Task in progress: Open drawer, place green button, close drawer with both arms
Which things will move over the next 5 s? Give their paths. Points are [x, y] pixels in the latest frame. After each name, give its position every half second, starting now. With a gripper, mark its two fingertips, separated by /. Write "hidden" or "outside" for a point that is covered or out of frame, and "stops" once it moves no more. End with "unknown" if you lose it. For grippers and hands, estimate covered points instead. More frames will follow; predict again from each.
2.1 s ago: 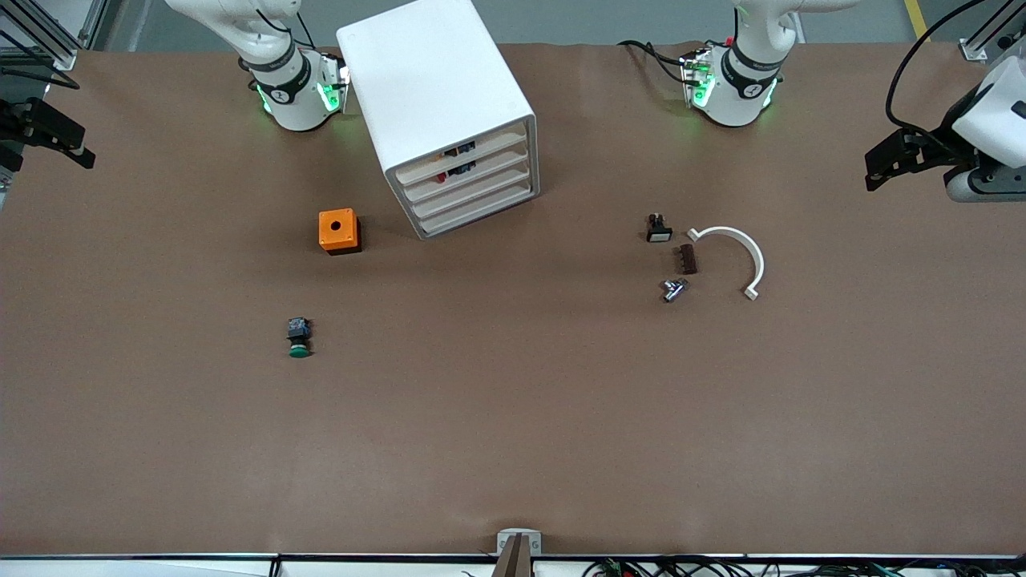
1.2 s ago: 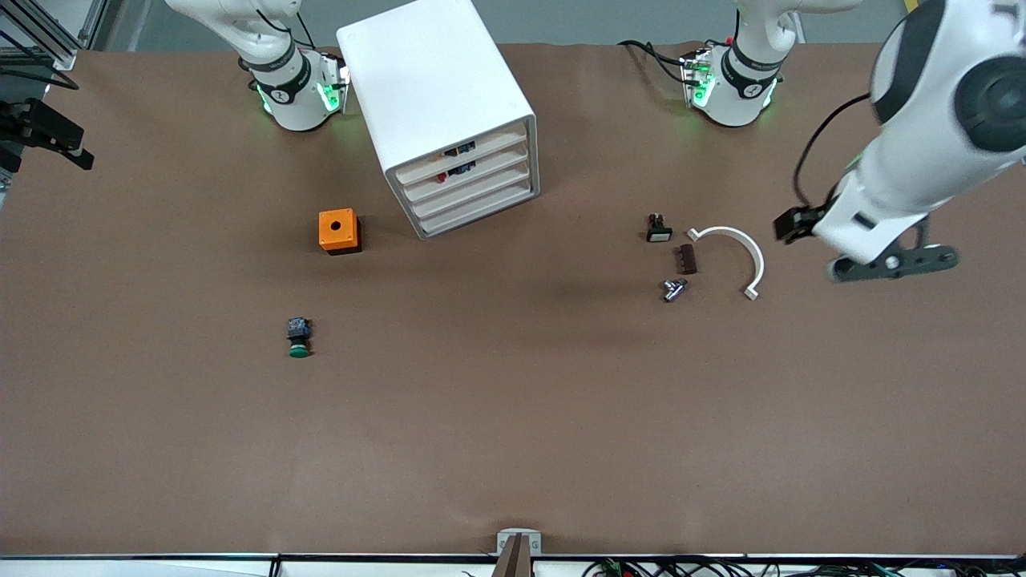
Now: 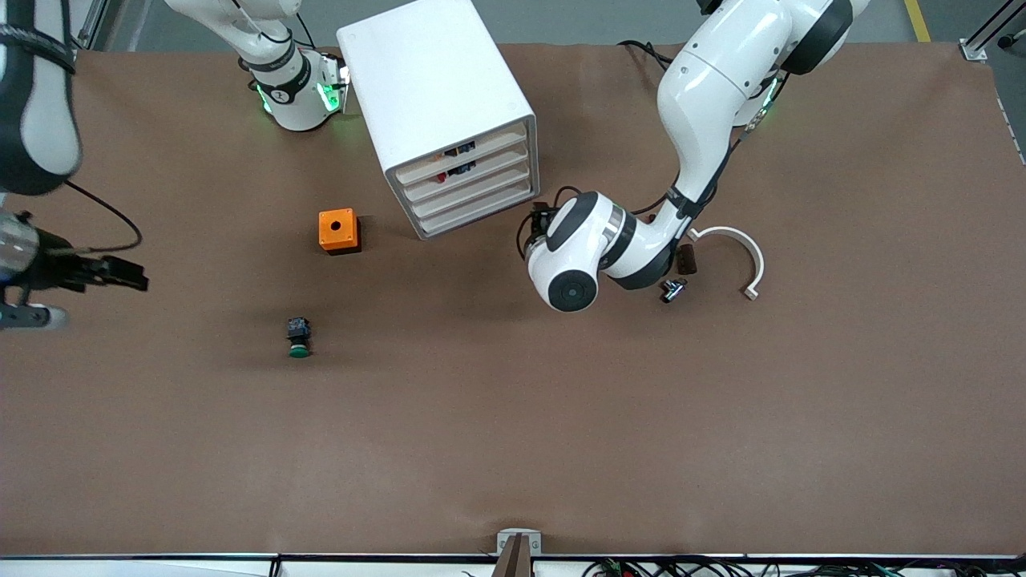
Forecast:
green push button: [298, 337] [298, 337] [298, 337] [298, 337] [298, 337] [298, 337] [297, 328] [359, 285] [439, 241] [476, 234] [481, 240]
white drawer: [455, 160] [455, 160] [455, 160] [455, 160] [466, 180] [481, 209] stops
robot's left gripper: [532, 254]/[534, 214] [501, 232]/[492, 209] [486, 213]/[477, 191] [474, 197]/[471, 185] [475, 197]/[473, 192] [503, 250]/[502, 244] [524, 295]/[519, 263] [612, 344]/[605, 300] [651, 342]/[669, 295] [644, 329]/[683, 298] [602, 323]/[641, 300]
robot's right gripper: [86, 285]/[143, 284] [191, 336]/[240, 339] [234, 345]/[277, 347] [268, 342]/[308, 343] [281, 329]/[321, 329] [285, 331]/[317, 331] [294, 326]/[311, 327] [340, 271]/[356, 281] [451, 223]/[462, 237] [483, 221]/[492, 236] [485, 222]/[499, 248]

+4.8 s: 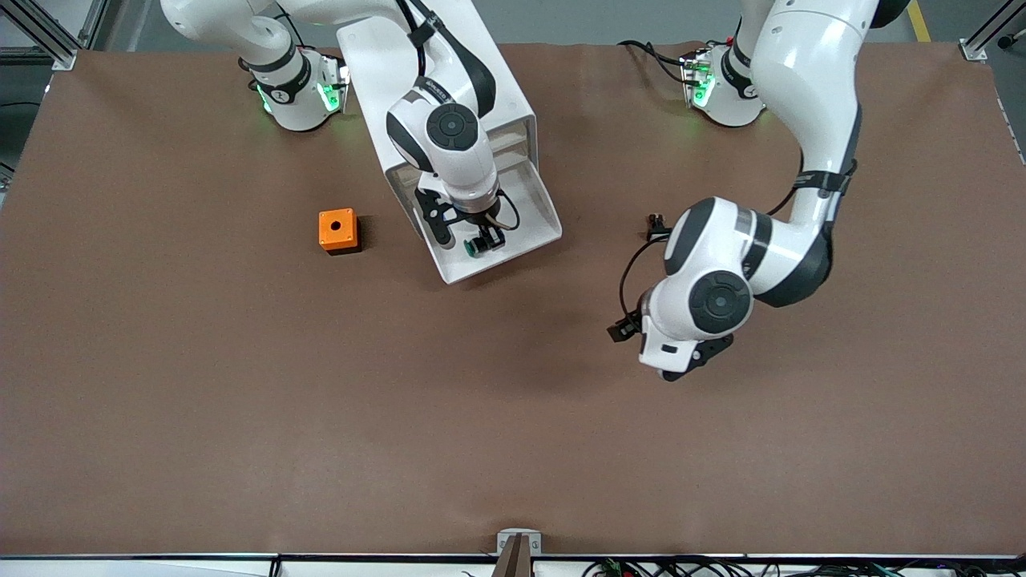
green push button: [483, 242] [478, 235] [473, 228] [468, 219] [465, 208] [461, 197] stops
white drawer: [483, 215] [478, 206] [473, 197] [468, 187] [463, 177] [458, 167] stops
robot's left gripper: [619, 326]/[659, 300] [570, 315]/[610, 295] [515, 283]/[551, 263] [480, 237]/[514, 216] [467, 217]/[499, 194] [523, 303]/[554, 273] [629, 359]/[667, 327] [767, 313]/[822, 290] [894, 196]/[966, 187] [898, 168]/[970, 163] [893, 162]/[965, 158]
robot's right gripper: [485, 225]/[495, 243] [456, 222]/[488, 253] [304, 266]/[356, 278] [157, 254]/[215, 251] [76, 238]/[137, 235] [74, 238]/[135, 235] [53, 237]/[116, 235] [53, 225]/[117, 223] [40, 209]/[106, 206] [48, 193]/[112, 189] [49, 187]/[117, 182]

